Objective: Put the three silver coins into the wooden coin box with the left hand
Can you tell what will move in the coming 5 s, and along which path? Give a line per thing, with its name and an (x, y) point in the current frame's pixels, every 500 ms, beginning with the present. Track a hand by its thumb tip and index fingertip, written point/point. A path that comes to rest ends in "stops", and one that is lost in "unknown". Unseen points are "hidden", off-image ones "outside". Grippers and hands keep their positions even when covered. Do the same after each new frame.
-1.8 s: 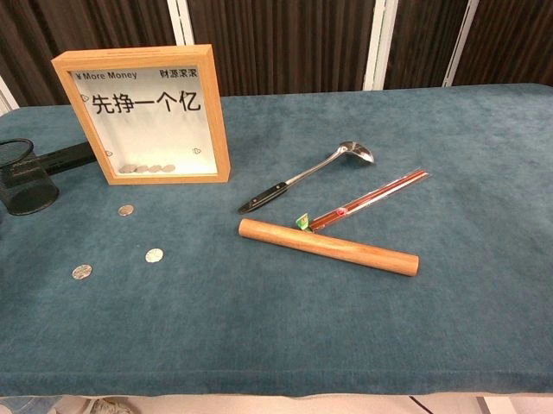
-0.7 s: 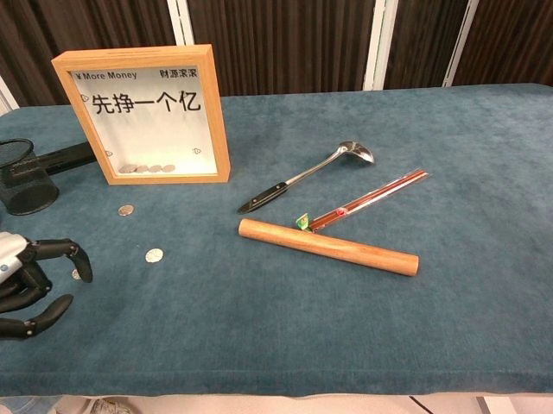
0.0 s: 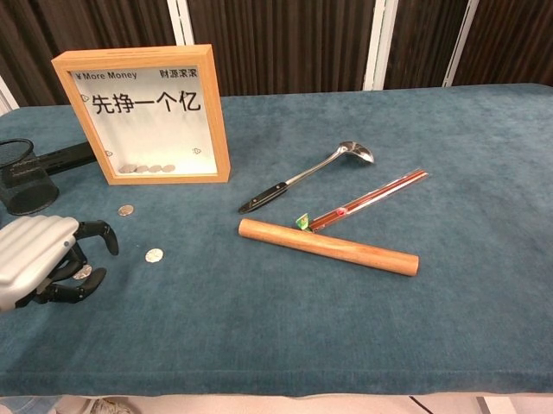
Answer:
silver coin: (82, 272) (82, 272) (82, 272) (81, 272) (81, 270) (79, 268) (78, 270) (80, 265) (81, 256) (77, 224) (74, 76)
left robot hand: (104, 271)/(115, 254) (91, 277)/(102, 260) (80, 282)/(91, 265) (76, 283)/(87, 268) (76, 282)/(87, 267) (75, 278)/(84, 265) (75, 273)/(82, 264) (79, 268)/(83, 259) (80, 258)/(82, 252) (76, 227)/(79, 221) (72, 76)/(74, 68)

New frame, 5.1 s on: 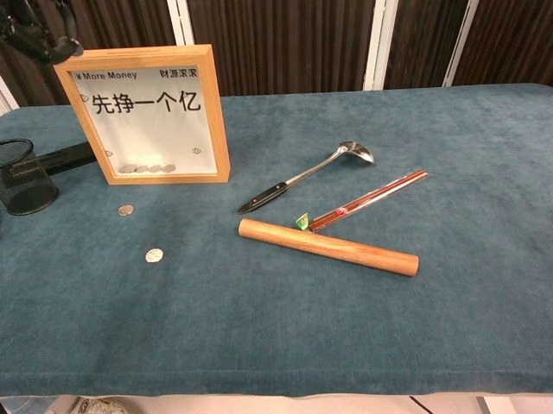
silver coin: (73, 47) (130, 11) (129, 24) (129, 36) (130, 46) (151, 108) (172, 168) stops
left robot hand: (71, 46)/(73, 38) (129, 13)/(130, 5) (126, 27)/(130, 19) (126, 39)/(131, 30) (126, 48)/(132, 38) (127, 49)/(135, 40) (120, 55)/(134, 46) (92, 153)/(109, 136) (118, 268)/(136, 245) (139, 260)/(153, 240) (144, 265)/(156, 248)

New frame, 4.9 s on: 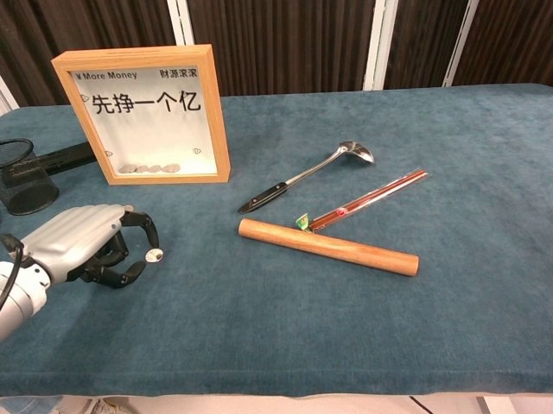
silver coin: (154, 255) (154, 255) (154, 255) (154, 255) (154, 253) (151, 256) (148, 256) (149, 251) (133, 203) (86, 72) hidden
left robot hand: (143, 264)/(156, 247) (144, 268)/(157, 253) (146, 268)/(159, 254) (146, 267)/(159, 254) (147, 267)/(158, 251) (148, 262)/(155, 254) (147, 259)/(153, 252) (148, 253)/(151, 247) (132, 204)/(134, 198) (85, 73)/(86, 66) outside

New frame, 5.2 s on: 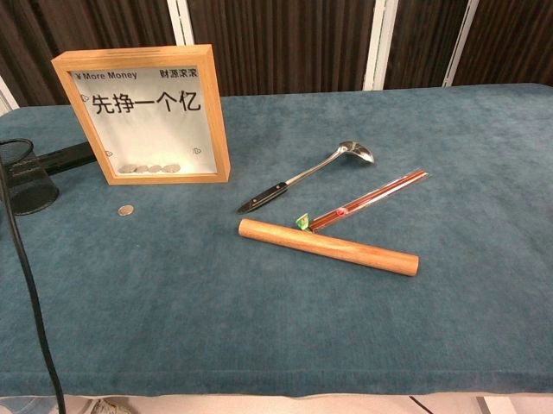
silver coin: hidden (122, 34) (124, 46) (127, 51) (183, 169) stops
left robot hand: outside (119, 36)/(121, 27) (121, 48)/(124, 38) (123, 52)/(128, 41) (124, 28)/(134, 18) (75, 122)/(88, 109) (93, 204)/(106, 186) (118, 213)/(127, 199) (117, 213)/(125, 203) (117, 217)/(125, 210) (118, 217)/(126, 209)

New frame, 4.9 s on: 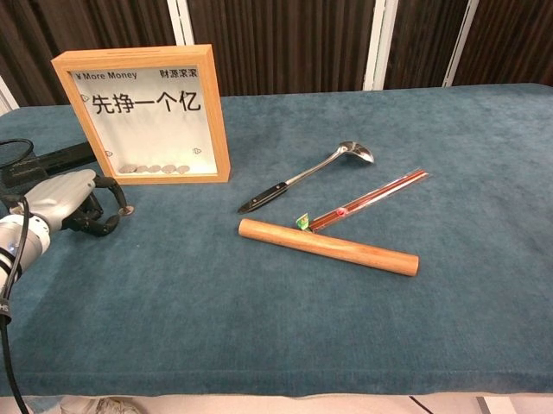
silver coin: (125, 210) (125, 210) (126, 211) (127, 209) (123, 208) (120, 204) (122, 184) (64, 46) (80, 8) (110, 20) (126, 39)
left robot hand: (118, 217)/(125, 210) (119, 216)/(128, 209) (121, 216)/(129, 210) (123, 215)/(130, 208) (122, 214)/(126, 206) (120, 208)/(123, 202) (122, 187)/(125, 181) (65, 49)/(64, 40) (79, 12)/(79, 6) (109, 28)/(110, 16) (124, 48)/(126, 32)

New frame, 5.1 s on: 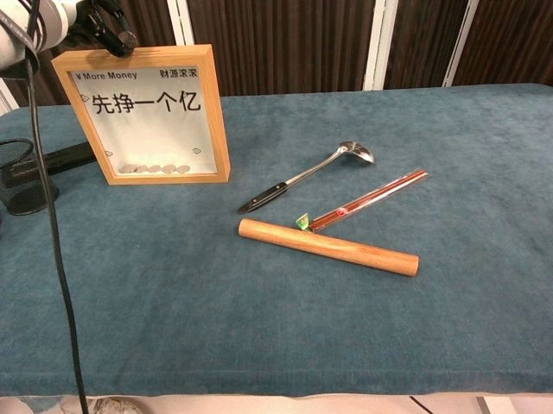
silver coin: (127, 41) (126, 41) (128, 42) (128, 42) (128, 41) (129, 42) (130, 43) (168, 161) (186, 167) stops
left robot hand: (125, 50)/(127, 34) (124, 52)/(126, 34) (125, 52)/(127, 35) (125, 52)/(127, 35) (125, 52)/(128, 35) (126, 52)/(129, 36) (127, 53)/(131, 37) (130, 53)/(137, 46) (132, 24)/(147, 4) outside outside

